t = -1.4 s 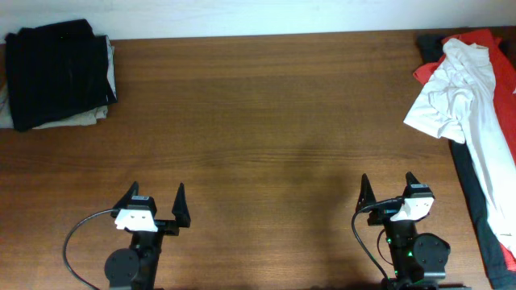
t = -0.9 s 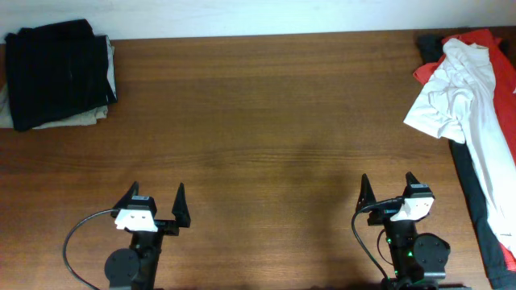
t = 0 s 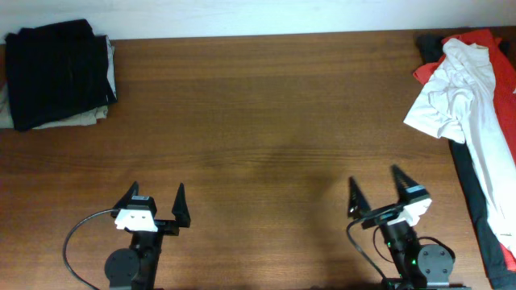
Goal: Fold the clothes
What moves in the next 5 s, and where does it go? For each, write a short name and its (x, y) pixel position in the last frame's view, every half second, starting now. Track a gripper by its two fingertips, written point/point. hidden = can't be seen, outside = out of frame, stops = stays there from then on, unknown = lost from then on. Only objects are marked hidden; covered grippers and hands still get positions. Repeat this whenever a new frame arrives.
white t-shirt: (476, 122) (476, 122) (476, 122) (476, 122) (477, 120) (479, 118) (385, 106) (236, 93) (216, 114) stops
robot's right gripper: (354, 177)/(394, 166) (366, 171)/(410, 152) (399, 62)/(446, 60) (400, 102)/(431, 105) (397, 112)/(417, 114) (407, 115)/(407, 115) (373, 27)/(373, 27) (201, 66)/(202, 66) (142, 141)/(172, 115) (280, 92)/(315, 90) (282, 95)/(316, 93)

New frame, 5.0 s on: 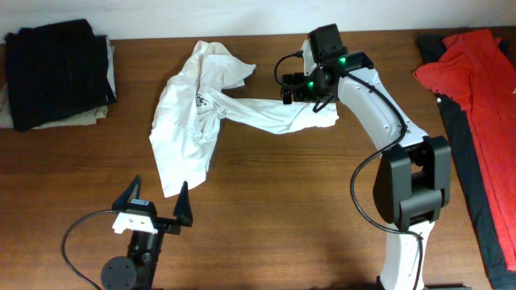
white t-shirt: (216, 114) (216, 114) (216, 114) (218, 113) (218, 113) (214, 115) (215, 115) (217, 116) (223, 119) (228, 119) (232, 113)
robot's left gripper: (139, 177)/(182, 182) (146, 138)/(186, 138) (147, 185)/(184, 176) (160, 184)/(182, 177) (170, 187)/(170, 187) (157, 176)/(157, 176) stops
robot's right gripper: (282, 95)/(316, 93) (286, 96)/(319, 93) (286, 96)/(320, 94) (286, 96)/(320, 94) (300, 99)/(335, 100) (290, 115)/(322, 120) (295, 120)/(318, 126) (329, 115)/(329, 115) (338, 103)/(371, 117) (342, 119)/(343, 120) (337, 46)/(369, 60)

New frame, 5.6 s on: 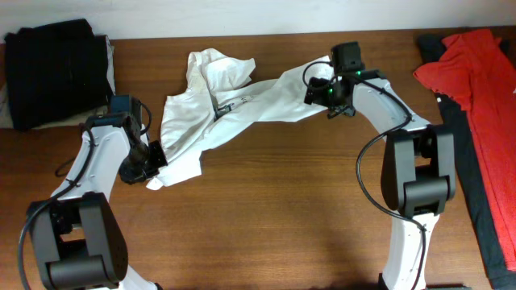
white t-shirt: (235, 109) (235, 109) (240, 114) (245, 116) (247, 117) (246, 119) (226, 151) (246, 138) (265, 125) (268, 130) (272, 136)
robot's left gripper: (155, 175)/(155, 175) (154, 176)/(155, 175) (154, 176)/(155, 175) (154, 176)/(156, 175) (154, 176)/(156, 175) (154, 175)/(154, 175) (88, 166)/(88, 166) (30, 128)/(30, 128) (147, 52)/(147, 52) (171, 81)/(171, 81) (168, 102)/(168, 102)
robot's right gripper: (309, 97)/(337, 105) (323, 106)/(323, 106) (341, 78)/(369, 88) (338, 123)/(371, 134) (347, 131)/(367, 137) (357, 135)/(357, 135) (424, 114)/(424, 114) (472, 92)/(473, 92) (382, 50)/(382, 50) (384, 59)/(385, 59) (389, 63)/(389, 63)

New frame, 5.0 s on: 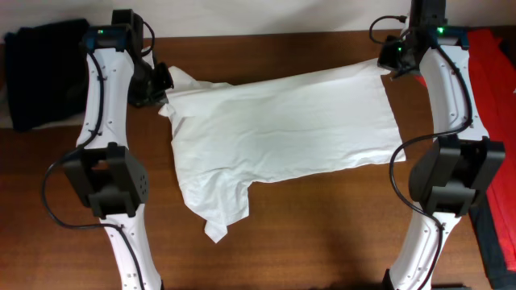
robot's left gripper: (168, 102)/(168, 102) (178, 121)/(178, 121) (187, 150)/(189, 149) (176, 132)/(177, 132) (189, 130)/(189, 130) (157, 137)/(157, 137) (130, 111)/(157, 103) (112, 124)/(157, 111) (153, 179)/(199, 173) (188, 226)/(218, 219) (206, 232)/(232, 229)
robot's right gripper: (389, 63)/(389, 63) (390, 72)/(390, 72) (385, 77)/(403, 81) (389, 82)/(393, 83) (381, 100)/(382, 100) (379, 102)/(379, 102) (381, 65)/(418, 76) (380, 53)/(417, 67) (398, 108)/(442, 122) (387, 122)/(428, 135) (387, 118)/(427, 131)

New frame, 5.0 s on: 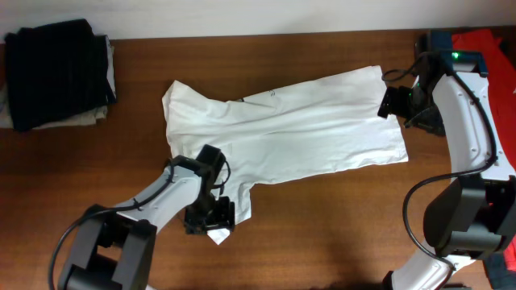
white t-shirt: (272, 140) (272, 140) (271, 141) (271, 141) (272, 143) (273, 145) (273, 145) (273, 146) (272, 129) (269, 115) (266, 116)
robot's left gripper: (206, 232)/(232, 229) (218, 227)/(219, 227) (207, 228)/(207, 228) (206, 227)/(206, 227) (207, 226)/(207, 226) (207, 226)/(207, 226) (207, 226)/(207, 226) (205, 226)/(205, 226) (208, 164)/(208, 164) (189, 112)/(189, 112) (174, 118)/(174, 118)
robot's right gripper: (387, 118)/(427, 131) (387, 118)/(427, 131) (376, 133)/(411, 145) (389, 141)/(404, 148) (393, 154)/(412, 161) (395, 160)/(418, 169) (397, 164)/(412, 172) (402, 166)/(402, 166) (391, 113)/(391, 113) (380, 98)/(381, 98) (390, 91)/(390, 91)

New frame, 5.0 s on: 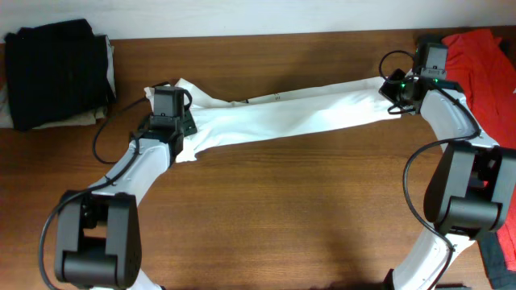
white t-shirt: (266, 116) (268, 117) (270, 117) (269, 117) (267, 117) (255, 123) (237, 132) (230, 135) stops
robot's left gripper: (174, 118)/(174, 118) (153, 124)/(183, 117) (201, 141)/(202, 141) (172, 152)/(173, 152) (138, 162)/(138, 162) (179, 151)/(179, 151) (141, 170)/(141, 170) (124, 154)/(124, 154) (156, 148)/(156, 148) (139, 154)/(139, 154) (114, 145)/(149, 128)
robot's right gripper: (390, 91)/(390, 91) (375, 84)/(403, 104) (359, 88)/(366, 92) (361, 102)/(366, 105) (370, 107)/(376, 111) (368, 105)/(373, 108) (371, 108)/(374, 110) (352, 105)/(352, 105) (324, 119)/(325, 119) (340, 120)/(340, 120) (349, 97)/(380, 111)

